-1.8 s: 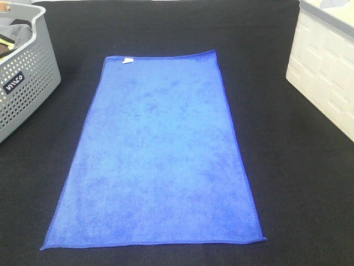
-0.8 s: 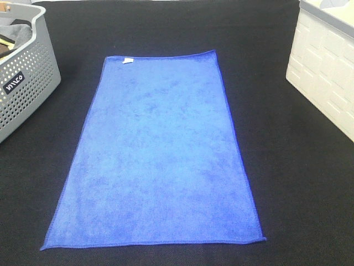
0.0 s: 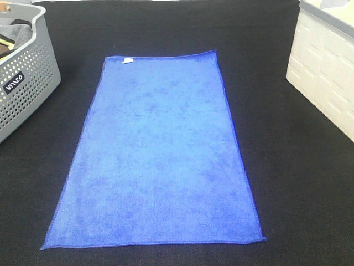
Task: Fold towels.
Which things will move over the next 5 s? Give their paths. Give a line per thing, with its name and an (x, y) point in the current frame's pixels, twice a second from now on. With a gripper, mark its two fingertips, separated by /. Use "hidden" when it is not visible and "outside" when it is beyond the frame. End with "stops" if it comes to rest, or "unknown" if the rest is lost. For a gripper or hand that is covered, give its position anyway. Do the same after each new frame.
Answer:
left gripper: outside outside outside outside outside outside outside (42, 188)/(12, 208) (69, 189)/(40, 207) (85, 193)/(63, 206) (80, 205)/(75, 206)
right gripper: outside outside outside outside outside outside (330, 183)/(352, 199) (283, 183)/(336, 199) (253, 189)/(295, 205) (234, 196)/(261, 209) (236, 207)/(242, 208)

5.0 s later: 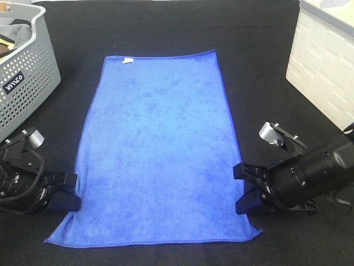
blue towel: (158, 158) (156, 167) (155, 180) (154, 174) (154, 137) (155, 117) (157, 105) (158, 101) (157, 103) stops
left gripper: (80, 205)/(75, 206) (64, 214)/(59, 216) (45, 243)/(42, 245) (48, 219)/(44, 222) (76, 132)/(73, 135) (93, 90)/(90, 93) (104, 68)/(101, 70) (109, 66)/(96, 69) (110, 79)/(80, 80) (112, 91)/(65, 92) (109, 103)/(68, 107)
right gripper: (236, 207)/(242, 208) (247, 218)/(252, 220) (261, 248)/(266, 251) (256, 213)/(261, 215) (229, 126)/(233, 128) (218, 92)/(222, 94) (213, 79)/(217, 81) (211, 75)/(221, 78) (209, 77)/(231, 83) (207, 79)/(241, 87) (209, 94)/(239, 102)

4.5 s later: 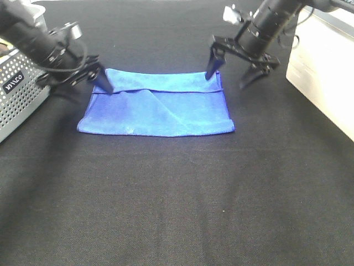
blue towel: (157, 104) (157, 104) (157, 104) (159, 109) (161, 117) (166, 147) (167, 140) (163, 127) stops
left gripper: (112, 92)/(64, 93) (109, 104)/(68, 108) (105, 115)/(72, 122) (98, 126)/(76, 132) (88, 137)/(78, 138) (79, 175)/(74, 176) (82, 155)/(77, 155) (85, 117)/(80, 117) (93, 115)/(88, 115) (97, 120)/(90, 120) (101, 124)/(89, 125)
right gripper: (207, 79)/(241, 87) (209, 95)/(239, 103) (211, 111)/(237, 119) (219, 124)/(238, 129) (232, 135)/(240, 135) (251, 171)/(256, 169) (249, 152)/(254, 151) (236, 117)/(240, 117) (232, 114)/(237, 113) (229, 114)/(243, 115) (224, 111)/(251, 114)

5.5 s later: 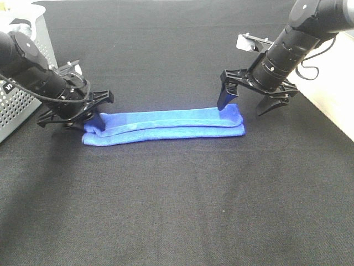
blue towel: (164, 125) (129, 118) (138, 112) (161, 116) (169, 120) (170, 121) stops
left gripper: (103, 129)/(88, 129) (67, 102)/(58, 104) (106, 73)/(96, 76) (171, 85)/(159, 90) (196, 70)/(166, 82) (151, 65)/(115, 73) (111, 67)/(74, 69) (107, 64)/(68, 64) (102, 57)/(61, 55) outside outside
right gripper: (220, 109)/(258, 114) (220, 103)/(260, 109) (225, 84)/(268, 92) (238, 70)/(284, 76) (236, 63)/(285, 69) (180, 73)/(218, 89) (142, 89)/(169, 112) (166, 99)/(191, 119) (202, 84)/(235, 101) (246, 46)/(296, 56) outside

